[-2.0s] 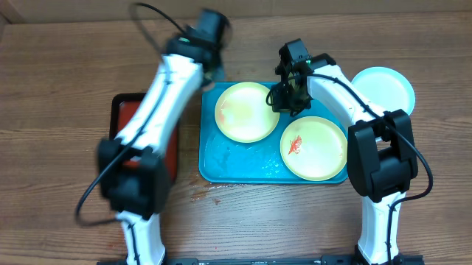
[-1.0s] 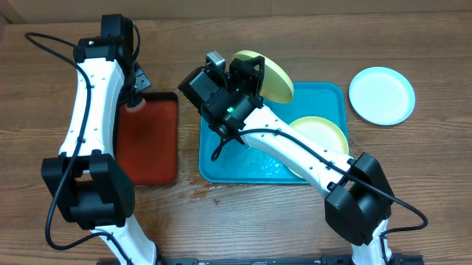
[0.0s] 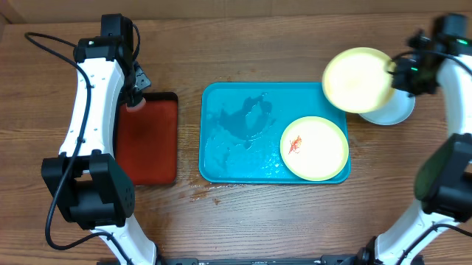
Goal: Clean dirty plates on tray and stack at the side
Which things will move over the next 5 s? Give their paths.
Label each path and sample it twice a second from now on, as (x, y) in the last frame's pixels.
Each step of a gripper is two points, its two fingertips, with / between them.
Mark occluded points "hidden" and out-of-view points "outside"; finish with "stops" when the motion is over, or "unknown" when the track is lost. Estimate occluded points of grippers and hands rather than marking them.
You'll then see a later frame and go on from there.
yellow plate with faint smear: (358, 80) (366, 85) (374, 91) (382, 96) stops
yellow plate with red stain: (314, 148) (314, 148) (314, 148) (314, 148) (312, 148) (305, 148) (301, 147) (297, 138) (292, 125) (283, 117) (273, 117)
pink and green sponge: (136, 103) (136, 103) (136, 103) (136, 102) (136, 101) (136, 101) (137, 100) (137, 100) (138, 100) (159, 93) (216, 89)
robot's left gripper: (129, 97)/(129, 97) (129, 97)/(129, 97) (129, 96)/(129, 96) (129, 95)/(129, 95) (129, 94)/(129, 94) (129, 94)/(129, 94) (131, 94)/(131, 94) (131, 93)/(131, 93) (131, 93)/(131, 93) (146, 86)/(147, 86) (218, 83)/(218, 83)
robot's right gripper: (398, 85)/(398, 85) (427, 100)/(427, 100) (374, 95)/(392, 105) (316, 115)/(340, 111) (315, 135)/(338, 129) (312, 123)/(323, 122) (311, 143)/(335, 146) (313, 157)/(337, 165) (322, 159)/(325, 160) (316, 116)/(316, 116) (303, 120)/(303, 120)

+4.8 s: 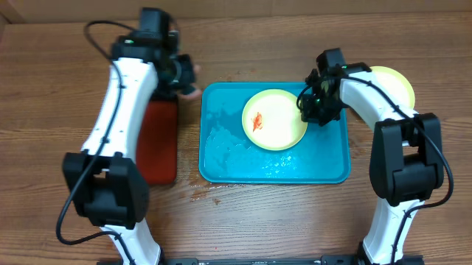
yellow plate with red stain: (274, 119) (271, 114) (271, 113) (270, 112) stops
pink and green sponge: (191, 83) (254, 98) (275, 113) (260, 105) (253, 107) (251, 114) (256, 109) (260, 113) (252, 114) (253, 116) (260, 118)
robot's left gripper: (190, 82)/(190, 82) (253, 94)/(253, 94) (276, 108)/(276, 108) (248, 105)/(248, 105) (259, 100)/(259, 100) (241, 111)/(241, 111) (263, 98)/(263, 98) (260, 113)/(260, 113) (246, 110)/(247, 110) (241, 90)/(241, 90) (265, 114)/(265, 114)

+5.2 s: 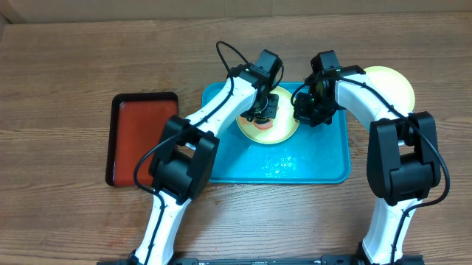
yellow plate with red stain: (267, 113) (267, 113) (267, 113) (267, 113) (267, 113) (268, 114) (269, 115) (262, 104) (252, 89) (276, 84) (322, 84)
pink and green sponge: (263, 119) (251, 89) (217, 96) (177, 113) (150, 128) (148, 130) stops
robot's left gripper: (262, 114)/(262, 114) (242, 83)/(242, 83) (174, 90)/(174, 90) (149, 115)/(149, 115) (142, 129)/(142, 129) (144, 133)/(148, 131) (114, 120)/(147, 106) (100, 96)/(135, 80) stops
robot's right gripper: (299, 122)/(299, 122) (299, 122)/(299, 122) (300, 122)/(300, 122) (300, 121)/(300, 121) (300, 121)/(300, 121) (300, 120)/(300, 120) (300, 120)/(300, 120) (301, 98)/(301, 98) (273, 72)/(273, 72) (253, 69)/(253, 69) (294, 78)/(294, 78)

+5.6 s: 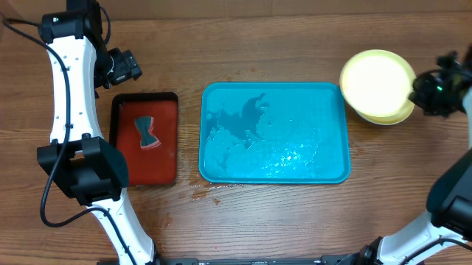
yellow plate with red stain: (378, 83) (390, 84) (383, 95) stops
robot's right gripper: (410, 98)/(410, 98) (416, 101)/(419, 103) (401, 97)/(426, 121) (388, 118)/(424, 138) (379, 132)/(417, 150) (360, 144)/(401, 148) (349, 151)/(388, 150) (349, 145)/(387, 144) (348, 147)/(386, 148) stops

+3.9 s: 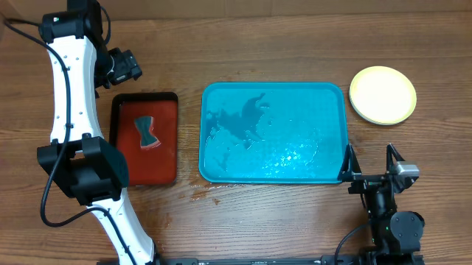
robot's left gripper: (101, 96)/(135, 80) (101, 96)/(135, 80) (101, 96)/(135, 80) (102, 89)/(136, 73) (107, 101)/(148, 93) (118, 136)/(159, 133) (121, 148)/(162, 145) (121, 152)/(162, 150) (126, 157)/(165, 155) stops

